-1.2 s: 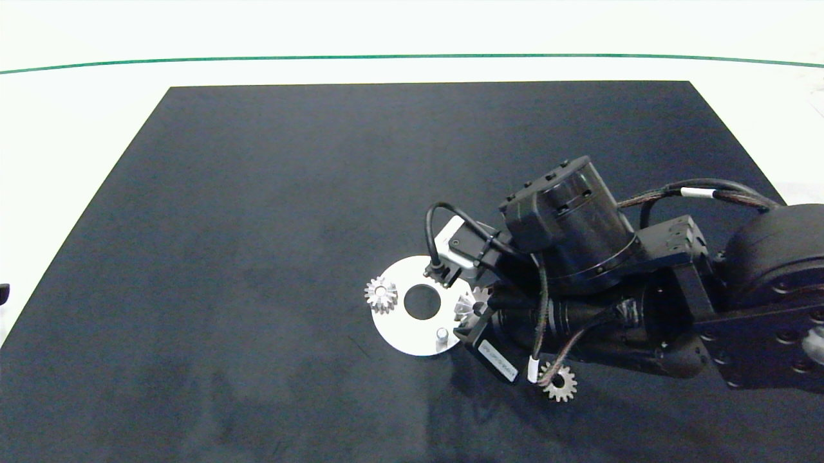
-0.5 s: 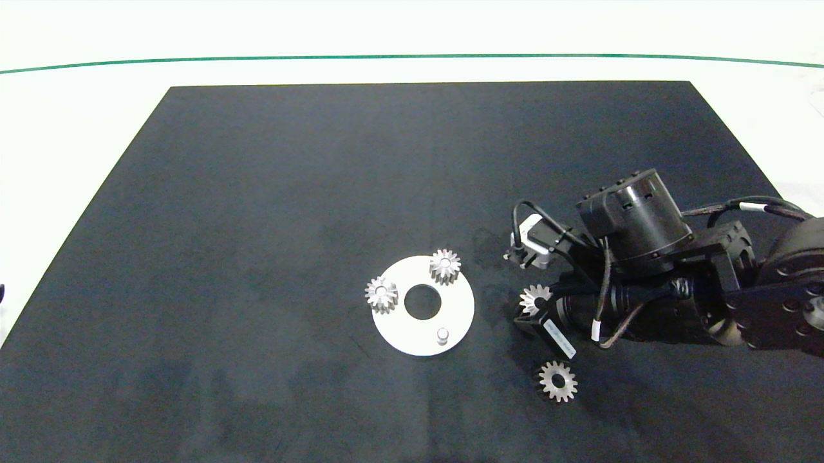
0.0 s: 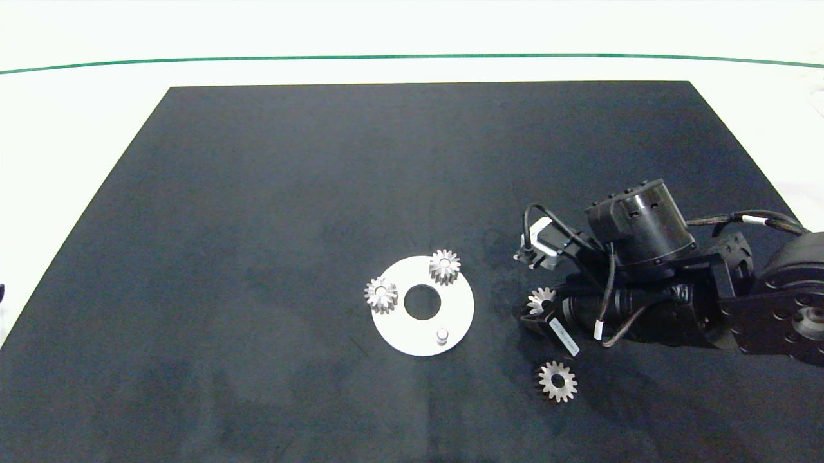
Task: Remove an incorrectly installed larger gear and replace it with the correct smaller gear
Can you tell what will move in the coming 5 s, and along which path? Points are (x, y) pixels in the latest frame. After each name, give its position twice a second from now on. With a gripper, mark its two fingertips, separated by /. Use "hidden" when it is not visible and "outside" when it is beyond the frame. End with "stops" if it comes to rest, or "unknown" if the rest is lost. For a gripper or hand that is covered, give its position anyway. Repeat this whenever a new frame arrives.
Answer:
smaller silver gear: (558, 381) (558, 381) (558, 381) (558, 381) (558, 381) (558, 381) (557, 381) (553, 378) (520, 350) (487, 323) (463, 323)
robot's right gripper: (514, 326)/(560, 279) (531, 338)/(578, 284) (566, 415)/(608, 341) (532, 403)/(571, 341) (537, 403)/(567, 348) (535, 395)/(558, 353) (537, 393)/(554, 361) (541, 386)/(552, 366) (529, 370)/(539, 350) (482, 318)/(493, 298) (448, 334)/(459, 314)

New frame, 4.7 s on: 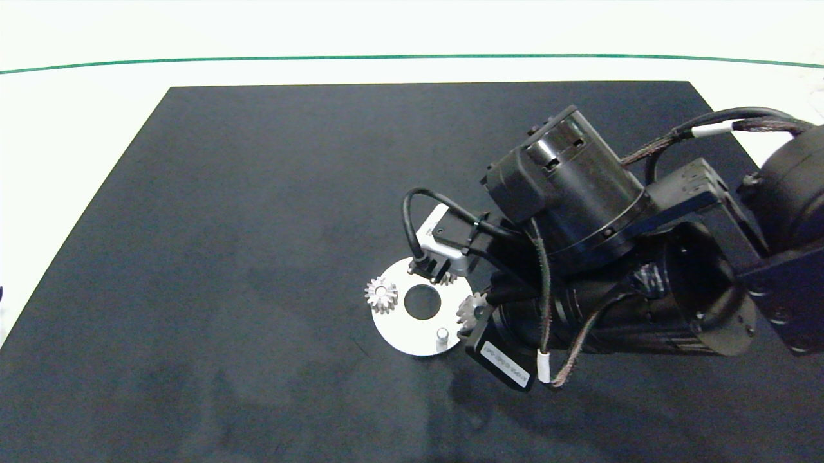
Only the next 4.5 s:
smaller silver gear: (476, 314) (457, 328) (451, 329) (451, 329) (447, 333) stops
robot's right gripper: (464, 320)/(475, 300) (444, 338)/(455, 319) (438, 335)/(449, 317) (440, 333)/(451, 316) (436, 335)/(447, 318) stops

